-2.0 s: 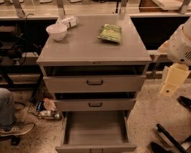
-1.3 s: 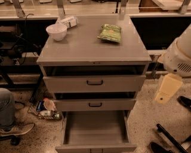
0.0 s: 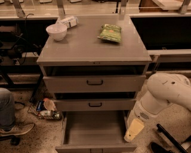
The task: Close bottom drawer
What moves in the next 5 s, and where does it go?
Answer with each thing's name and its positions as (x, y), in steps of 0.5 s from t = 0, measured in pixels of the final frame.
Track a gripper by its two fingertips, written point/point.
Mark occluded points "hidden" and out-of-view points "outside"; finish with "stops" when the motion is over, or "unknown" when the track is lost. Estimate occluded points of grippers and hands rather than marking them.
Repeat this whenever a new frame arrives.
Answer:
grey drawer with black handle: (96, 132) (96, 132) (96, 132) (96, 132) (96, 132) (96, 132) (96, 132) (96, 131) (96, 131) (96, 129) (96, 127)
robot gripper with yellow fingers: (124, 138)/(127, 142) outside outside outside outside outside outside outside outside (116, 148)/(119, 151) (115, 144)/(118, 148)

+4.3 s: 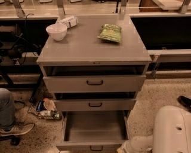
grey drawer with black handle: (96, 130) (96, 127) (95, 126) (95, 123) (95, 121) (95, 118) (95, 117) (95, 116) (95, 115) (95, 114) (95, 114)
robot gripper with yellow fingers: (117, 150)/(119, 152) (115, 145)/(118, 149) (114, 142)/(117, 146) (114, 141)/(117, 145) (113, 137)/(115, 141) (111, 131)/(114, 135) (111, 130)/(113, 134) (111, 126)/(114, 130) (112, 124)/(114, 127) (111, 122)/(113, 125) (111, 120)/(113, 123)

